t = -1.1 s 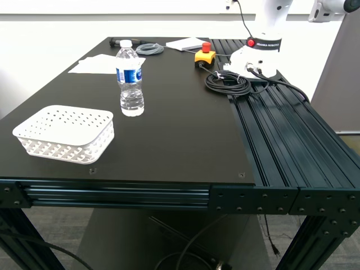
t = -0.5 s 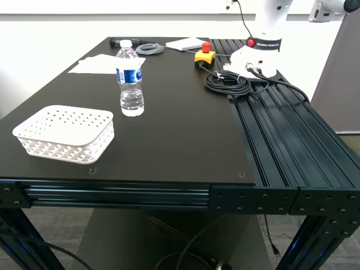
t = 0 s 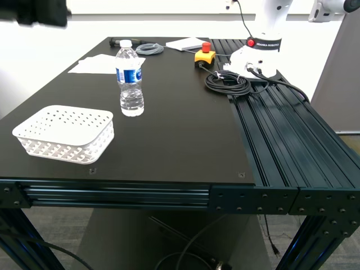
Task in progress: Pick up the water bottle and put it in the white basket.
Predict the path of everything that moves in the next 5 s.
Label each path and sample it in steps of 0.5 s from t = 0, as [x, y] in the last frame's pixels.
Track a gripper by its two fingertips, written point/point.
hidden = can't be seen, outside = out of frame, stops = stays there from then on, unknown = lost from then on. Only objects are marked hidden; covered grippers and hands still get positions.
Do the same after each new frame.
clear water bottle with blue label: [129, 79] [129, 79] [130, 79] [131, 78] [131, 78] [118, 64] [77, 22] [64, 57] [59, 65] [32, 103] [8, 115]
black robot gripper: [64, 25]/[71, 13] [90, 52]/[103, 39] [100, 54]/[114, 43] [110, 57]/[125, 46] [118, 58]/[134, 48] [115, 55]/[131, 46] outside [43, 35]/[68, 21] [42, 37]/[67, 22] [41, 40]/[69, 27] [41, 40]/[69, 27]

